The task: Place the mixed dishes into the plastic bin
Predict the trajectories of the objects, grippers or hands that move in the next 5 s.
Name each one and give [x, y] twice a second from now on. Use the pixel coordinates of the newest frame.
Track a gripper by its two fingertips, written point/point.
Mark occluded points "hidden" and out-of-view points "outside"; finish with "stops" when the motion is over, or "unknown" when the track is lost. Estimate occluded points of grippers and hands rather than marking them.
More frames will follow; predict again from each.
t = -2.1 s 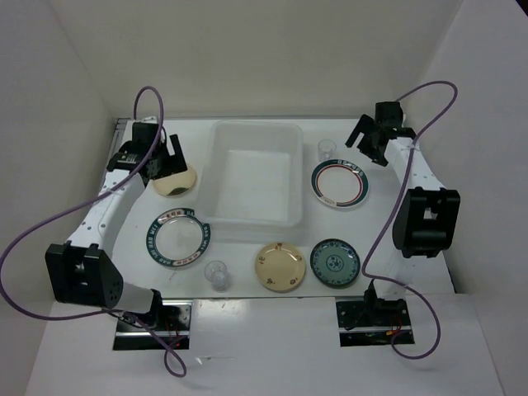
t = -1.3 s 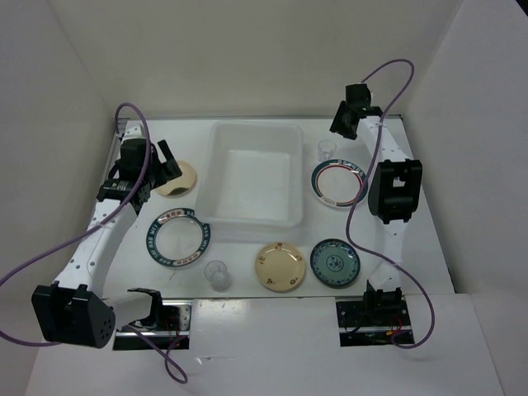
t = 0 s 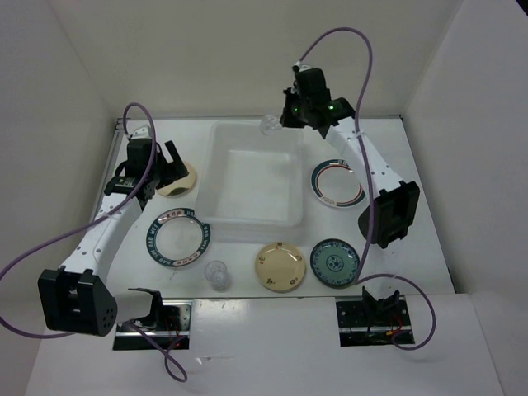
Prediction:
clear plastic cup: [270, 125] [263, 162] stops
clear plastic cup: [217, 275] [217, 275] [217, 275] [217, 275] [217, 275] [217, 275] [217, 275] [230, 266] [251, 222] [253, 152] [254, 142]
robot's left gripper: [159, 179]/[184, 168] [159, 186]/[184, 175] [160, 189]/[185, 179] [173, 199]/[194, 192] [198, 246]/[218, 243] [202, 276]/[219, 273] [206, 276]/[210, 275] [214, 279]/[214, 279] [254, 214]/[254, 214] [242, 153]/[242, 153] [249, 147]/[249, 147]
robot's right gripper: [283, 121]/[283, 121] [272, 160]/[272, 160] [269, 156]/[277, 156] [279, 132]/[300, 132] [317, 143]/[338, 147] [321, 146]/[342, 150] [322, 147]/[343, 151] [321, 147]/[343, 151] [322, 147]/[344, 151] [327, 143]/[349, 148] [329, 146]/[352, 150]

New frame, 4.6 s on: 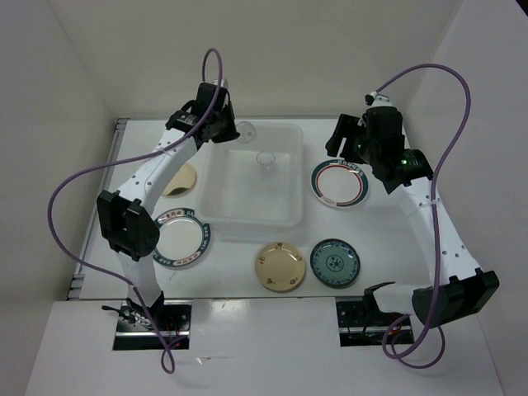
clear plastic cup: [245, 132] [257, 146] [264, 155] stops
cream plate with dark patch: [174, 178] [174, 178] [174, 178] [174, 178] [174, 178] [174, 178] [175, 177] [160, 153] [197, 154] [249, 180] [251, 191]
robot's left gripper: [238, 136]/[238, 136] [251, 151]/[251, 151] [252, 149]/[260, 147] [202, 133]/[218, 128] [136, 187]/[148, 173] [147, 199]/[158, 184] [157, 190]/[159, 186] [149, 179]/[149, 179] [177, 144]/[177, 144] [234, 190]/[234, 190] [231, 190]/[231, 190]
robot's right gripper: [328, 144]/[350, 149] [330, 146]/[352, 151] [328, 147]/[351, 152] [328, 149]/[350, 154] [327, 155]/[349, 160] stops

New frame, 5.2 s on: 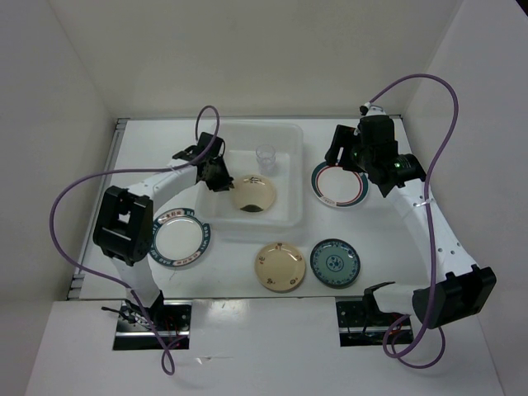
white plate with green and red rim: [339, 183] [339, 183] [339, 183] [339, 183] [339, 183] [338, 183] [335, 182] [338, 176] [349, 143] [278, 160] [257, 193]
robot's left gripper: [230, 188]/[233, 187] [204, 158]/[224, 147] [168, 213]/[185, 197] [173, 211]/[189, 194] [175, 214]/[190, 197] [175, 213]/[190, 196] [175, 213]/[190, 196] [176, 214]/[191, 197] [179, 215]/[194, 198] [182, 221]/[197, 204] [182, 226]/[198, 210]
robot's right gripper: [327, 156]/[349, 160] [327, 156]/[349, 160] [330, 158]/[352, 163] [363, 181]/[377, 189] [361, 196]/[370, 203] [356, 199]/[361, 204] [354, 196]/[356, 199] [360, 186]/[360, 186] [373, 155]/[373, 155] [310, 157]/[310, 157] [288, 188]/[288, 188]

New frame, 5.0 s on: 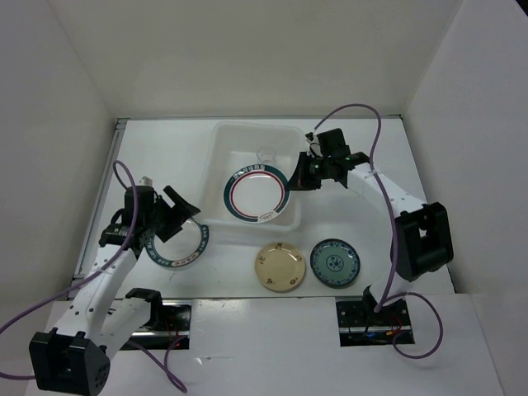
white plate with green and red rim: [257, 194] [257, 200] [257, 200] [257, 201] [257, 201] [257, 201] [257, 201] [258, 201] [264, 201] stops
white plate with green lettered rim: [177, 238] [176, 238] [176, 238] [176, 238] [176, 238] [177, 238] [182, 236] [192, 231] [200, 213] stops
translucent plastic bin: [252, 179] [258, 184] [263, 186] [264, 186] [264, 186] [264, 186] [264, 186] [265, 185] [270, 184] stops
robot's left gripper: [182, 226]/[198, 210] [181, 227]/[197, 211] [181, 228]/[197, 212] [157, 215]/[178, 199] [134, 209]/[160, 199] [156, 217]/[179, 210] [165, 217]/[184, 212] [172, 217]/[178, 216] [174, 216]/[177, 215] [171, 214]/[173, 213] [158, 206]/[168, 201]
robot's right gripper: [287, 188]/[287, 188] [283, 192]/[283, 192] [281, 187]/[287, 188] [284, 168]/[297, 169] [298, 172]/[313, 173] [300, 183]/[315, 183] [300, 186]/[315, 186] stops

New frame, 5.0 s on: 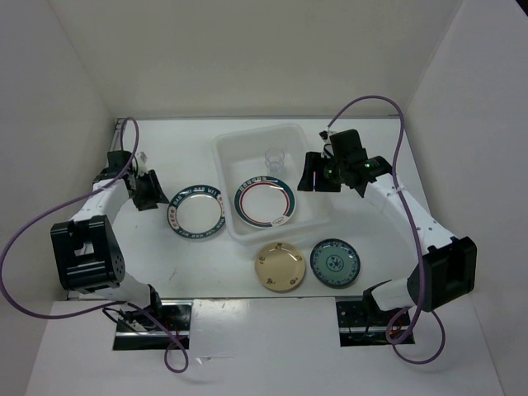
white plate with green lettered rim: [196, 212] [197, 212] [201, 211] [207, 204] [197, 186] [204, 159] [263, 186] [279, 185] [276, 190] [272, 196] [267, 199]
robot's left gripper: [158, 206]/[168, 202] [159, 215]/[176, 207] [175, 214]/[183, 209] [184, 209]/[184, 209] [149, 184]/[149, 184] [166, 160]/[166, 160] [236, 183]/[236, 183] [255, 181]/[255, 181] [251, 184]/[251, 184] [241, 192]/[249, 189] [237, 172]/[251, 167]
robot's right gripper: [299, 188]/[315, 188] [299, 189]/[315, 190] [300, 190]/[316, 191] [301, 189]/[318, 190] [302, 189]/[321, 190] [305, 182]/[328, 184] [340, 162]/[363, 171] [342, 169]/[363, 180] [343, 171]/[363, 182] stops

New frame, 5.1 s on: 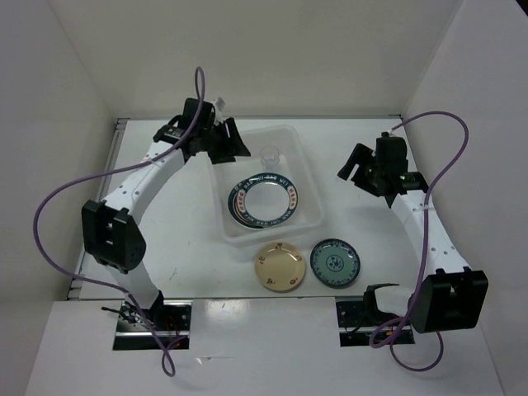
white plate with green and red rim: [258, 203] [258, 203] [258, 203] [258, 203] [258, 203] [258, 203] [259, 203] [264, 201] [270, 200] stops
white plate with green lettered rim: [266, 200] [266, 200] [266, 200] [266, 200] [266, 200] [266, 200] [268, 199] [272, 197] [276, 196] stops
tan plate with small motifs: [280, 266] [280, 266] [280, 266] [280, 266] [280, 266] [280, 266] [281, 266] [286, 265] [295, 254] [296, 212] [285, 169]
robot's left gripper: [236, 160]/[250, 154] [227, 168]/[240, 164] [231, 224]/[243, 225] [233, 274]/[245, 267] [235, 278]/[246, 266] [246, 278]/[254, 269] [263, 272]/[263, 272] [266, 277]/[266, 277] [270, 263]/[270, 263] [255, 203]/[255, 203] [265, 180]/[265, 180]
robot's right gripper: [341, 173]/[361, 184] [353, 198]/[367, 206] [347, 204]/[357, 209] [344, 194]/[355, 199] [343, 191]/[354, 197] [344, 191]/[355, 197] [344, 191]/[356, 198] [345, 190]/[357, 197] [346, 186]/[359, 194] stops

